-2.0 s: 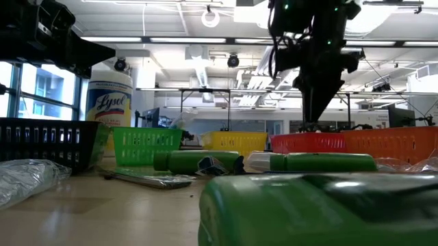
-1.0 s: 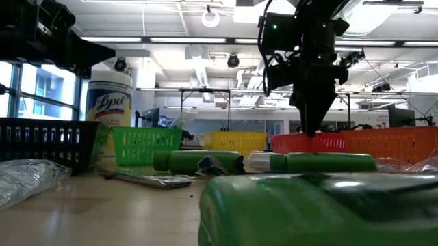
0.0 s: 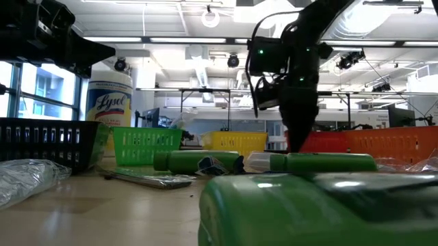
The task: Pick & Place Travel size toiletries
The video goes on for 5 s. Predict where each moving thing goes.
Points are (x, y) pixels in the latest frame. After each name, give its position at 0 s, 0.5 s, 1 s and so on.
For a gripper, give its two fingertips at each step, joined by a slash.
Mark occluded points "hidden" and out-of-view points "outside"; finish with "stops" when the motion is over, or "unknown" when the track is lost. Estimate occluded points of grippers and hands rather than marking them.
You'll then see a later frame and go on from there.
red plastic basket: (319, 145) (307, 143) (303, 144) stops
robot's right gripper: (291, 158)/(291, 158) (279, 155)/(280, 156) (272, 144)/(277, 152) (269, 74)/(270, 88) outside/(302, 2) (327, 30)/(326, 30) (337, 38)/(336, 38) (344, 35)/(344, 35) (357, 42)/(357, 42) (363, 48)/(363, 48) (364, 48)/(364, 49)

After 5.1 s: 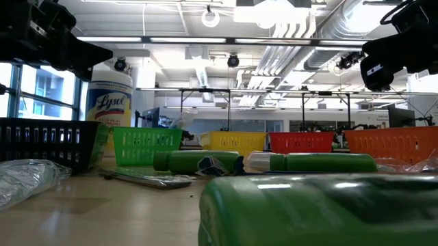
robot's left gripper: (111, 55)/(111, 55) (111, 53)/(111, 53) (107, 40)/(107, 40) (106, 27)/(106, 27) (109, 21)/(109, 21) (98, 8)/(97, 8) outside outside outside outside outside
robot's right gripper: (364, 48)/(364, 48) (372, 33)/(372, 34) (364, 41)/(363, 41) (364, 52)/(364, 52) (365, 55)/(365, 56) (363, 70)/(363, 70) (368, 70)/(368, 70) (372, 60)/(371, 61) (371, 59)/(371, 59) (371, 58)/(370, 58) (367, 57)/(367, 57)

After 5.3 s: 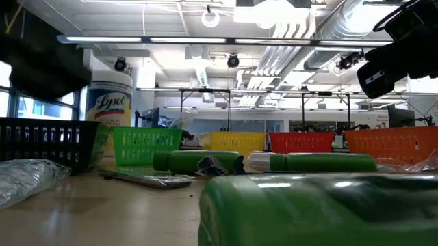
black disc in clear wrapper: hidden hidden hidden hidden (175, 41) (154, 34) (132, 26) (129, 30) (147, 20) (192, 6) (230, 4)
robot's left gripper: outside outside outside (163, 18)/(163, 18) (167, 33)/(167, 33) (155, 15)/(155, 15) (127, 14)/(127, 14) (125, 26)/(125, 26) (138, 14)/(138, 14) outside outside
robot's right gripper: (367, 57)/(367, 57) (368, 55)/(367, 56) (368, 55)/(367, 55) (361, 45)/(361, 45) (345, 56)/(342, 59) (346, 53)/(336, 65) (346, 50)/(336, 61) (346, 49)/(336, 61) (346, 45)/(335, 57) (334, 34)/(325, 48) (311, 19)/(309, 36)

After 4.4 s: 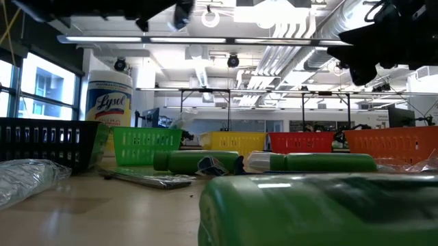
black disc in clear wrapper: (183, 7) (224, 3) (253, 4) (266, 13) (269, 20) (271, 22) (286, 12) (319, 2) (347, 3) (372, 5) (365, 18)
robot's left gripper: outside outside outside (252, 7)/(252, 7) (253, 10)/(253, 10) (252, 10)/(252, 10) outside (138, 3)/(137, 2) (130, 39)/(129, 39) (126, 51)/(125, 51) (126, 52)/(125, 52)
robot's right gripper: (336, 38)/(327, 50) (318, 16)/(312, 35) (289, 11)/(292, 27) (274, 6)/(280, 20) (269, 19)/(272, 26) (270, 23)/(270, 24) (287, 6)/(286, 7) outside outside outside (369, 12)/(366, 14)

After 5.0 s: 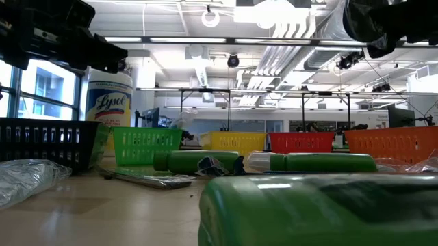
black disc in clear wrapper: (365, 18) (361, 33) (361, 33) (358, 18) (375, 44) (398, 86) (409, 112) (409, 126) (398, 136) (400, 137) (397, 140)
robot's right gripper: (369, 12)/(366, 14) (364, 31)/(362, 33) (364, 31)/(362, 33) (359, 12)/(357, 14) (370, 41)/(368, 43) (401, 87)/(398, 88) (421, 112)/(418, 113) (422, 124)/(417, 125) (403, 128)/(395, 128) (419, 126)/(409, 128) (397, 128)/(393, 128)

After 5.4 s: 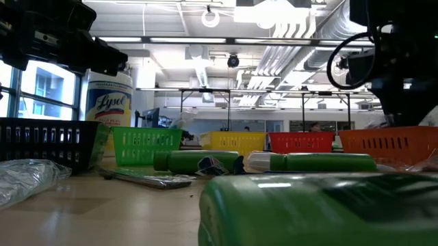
orange plastic basket: (391, 148) (394, 148) (404, 148) (409, 148) stops
robot's right gripper: (401, 137)/(394, 134) outside/(413, 140) outside/(433, 135) (424, 117)/(416, 117) (433, 145)/(432, 145) (432, 157)/(432, 157) (366, 87)/(366, 87) outside outside outside (381, 16)/(380, 16)

